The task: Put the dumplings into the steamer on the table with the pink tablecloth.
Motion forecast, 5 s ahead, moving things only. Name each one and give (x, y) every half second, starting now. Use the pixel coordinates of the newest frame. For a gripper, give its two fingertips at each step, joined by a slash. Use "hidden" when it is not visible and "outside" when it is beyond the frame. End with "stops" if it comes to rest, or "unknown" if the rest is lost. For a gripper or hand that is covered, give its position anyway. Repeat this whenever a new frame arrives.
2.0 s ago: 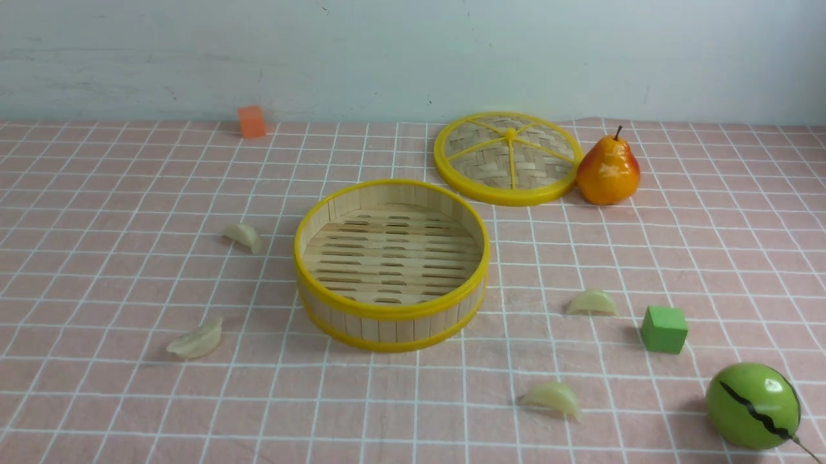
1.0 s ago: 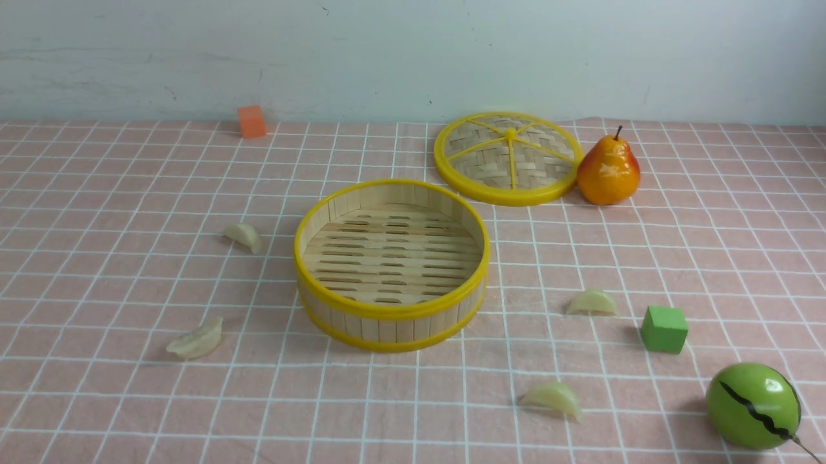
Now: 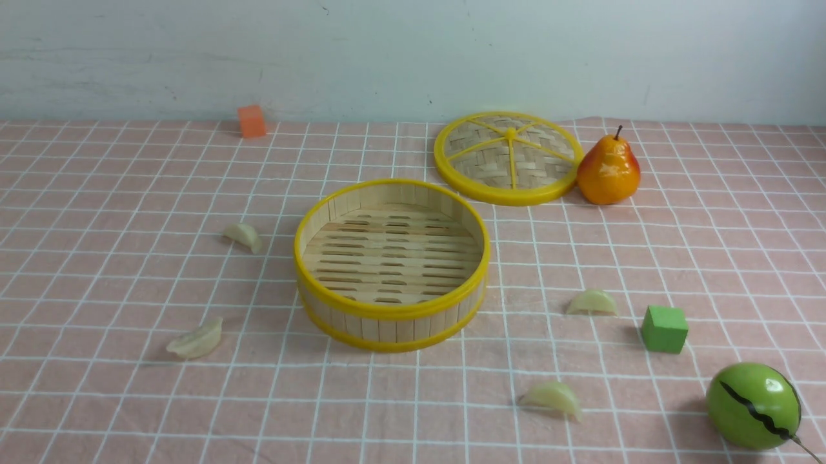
white dumpling: (243, 236) (243, 236) (243, 236) (243, 236) (284, 224) (325, 213) (359, 207) (364, 223) stops
white dumpling: (196, 340) (196, 340) (196, 340) (196, 340) (196, 340) (196, 340) (196, 340) (196, 340) (196, 340) (181, 340) (248, 314)
robot's left gripper: outside (26, 176)/(27, 176) (180, 227)/(180, 227) (218, 204)/(258, 187) (226, 241)/(260, 229) (241, 194)/(258, 188) (356, 211)/(373, 214) (262, 190)/(320, 203) (186, 315)/(238, 334) (183, 328)/(206, 336) (349, 226)/(371, 232)
robot's right gripper: outside outside (758, 427)/(760, 427) (731, 411)/(732, 410) (722, 405)/(724, 405) (716, 404)/(719, 403) (716, 401)/(718, 400) (717, 406)/(719, 405) (710, 402)/(713, 401) (708, 402)/(711, 401) (702, 403)/(705, 402)

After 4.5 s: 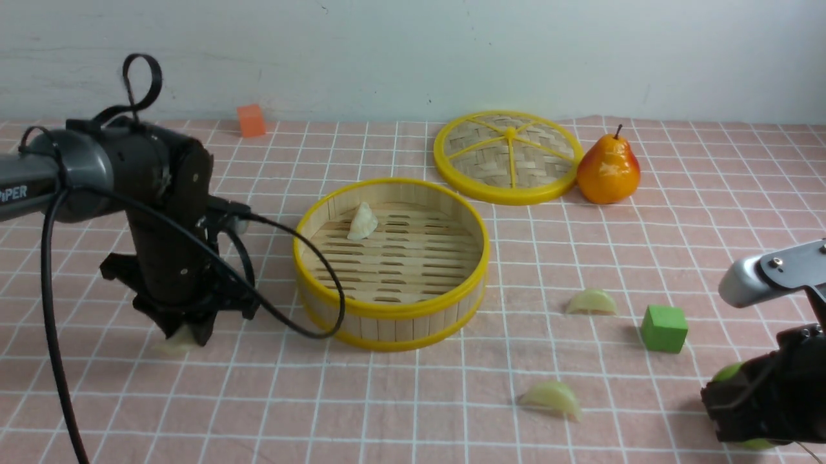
white dumpling: (181, 340) (248, 314) (315, 288) (355, 271) stops
pale green dumpling: (592, 303) (592, 303) (592, 303) (594, 304) (594, 306) (497, 250) (429, 217) (424, 227) (419, 235) stops
pale green dumpling: (551, 398) (551, 398) (551, 398) (551, 398) (551, 398) (551, 398) (551, 400) (552, 403) (539, 384) (474, 292) (425, 283)
robot's left gripper: (183, 328)/(206, 336) (349, 226)/(371, 232) (318, 212)/(366, 220) (164, 244)/(170, 245) outside (1, 401)/(1, 401) (8, 395)/(9, 395) (6, 399)/(8, 399) (9, 388)/(12, 388) stops
robot's right gripper: (708, 402)/(711, 401) (702, 403)/(705, 402) (657, 377)/(679, 369) (591, 287)/(622, 267) (575, 316)/(599, 300) (504, 212)/(522, 205) (411, 248)/(438, 234) (462, 261)/(505, 242) (545, 419)/(565, 395) (456, 262)/(470, 246) (417, 286)/(441, 257)

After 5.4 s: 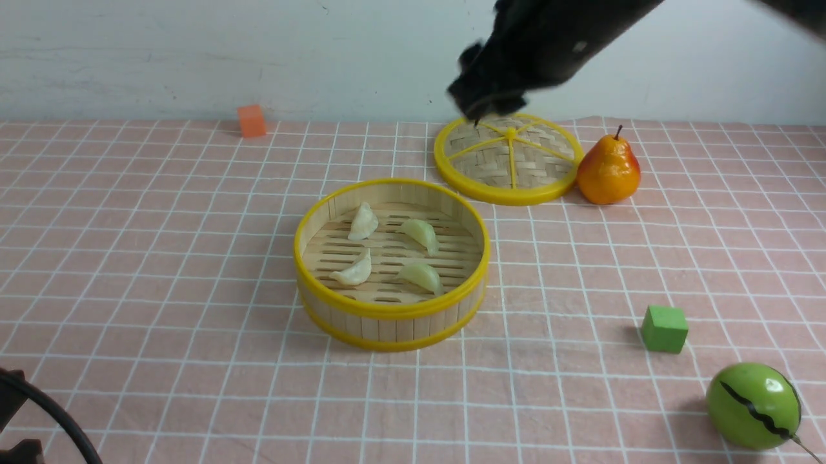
robot's left gripper: (6, 387)/(13, 387) (5, 387)/(14, 387) (4, 387)/(15, 387) (3, 387)/(16, 388) (2, 388)/(16, 389) (1, 388)/(18, 388) (1, 388)/(18, 388) outside outside outside outside
robot's right gripper: (463, 113)/(499, 90) outside (732, 399)/(733, 398) outside outside outside stops

